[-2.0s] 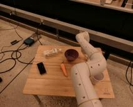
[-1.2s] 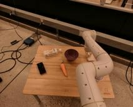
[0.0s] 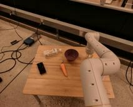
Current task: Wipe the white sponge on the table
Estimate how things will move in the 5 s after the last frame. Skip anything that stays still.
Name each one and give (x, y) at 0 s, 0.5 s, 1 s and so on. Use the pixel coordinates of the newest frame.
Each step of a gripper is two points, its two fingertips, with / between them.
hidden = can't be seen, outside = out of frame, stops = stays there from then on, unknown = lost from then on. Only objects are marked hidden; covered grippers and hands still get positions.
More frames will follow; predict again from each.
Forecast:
white sponge: (92, 60) hidden hidden hidden hidden hidden (91, 69) (96, 70) hidden hidden (89, 65)
robot's right gripper: (89, 61)/(90, 61) (91, 63)/(91, 63) (93, 63)/(94, 63) (94, 61)/(95, 61) (90, 61)/(90, 61) (85, 63)/(86, 63) (90, 69)/(91, 70) (96, 71)/(97, 71) (95, 66)/(96, 66) (92, 64)/(93, 64) (85, 65)/(86, 65)

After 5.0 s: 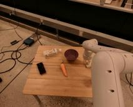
white sponge: (89, 65) (87, 67) (93, 70) (97, 68) (98, 67) hidden hidden (90, 65) (93, 67) (93, 68) (92, 67)
robot's right gripper: (85, 65)/(86, 65) (84, 68)/(85, 68) (92, 69)/(93, 70) (96, 66)/(96, 66) (96, 64)/(97, 64) (92, 62)/(92, 62) (86, 62)/(87, 62) (86, 66)/(87, 66) (90, 68)/(90, 68) (91, 66)/(91, 66) (87, 66)/(91, 67)

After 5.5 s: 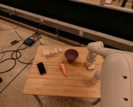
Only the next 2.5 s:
robot's right gripper: (87, 66)/(91, 66) (87, 66)/(91, 67) (87, 66)/(91, 67) (87, 66)/(91, 67) (87, 66)/(90, 66) (84, 66)/(94, 67)

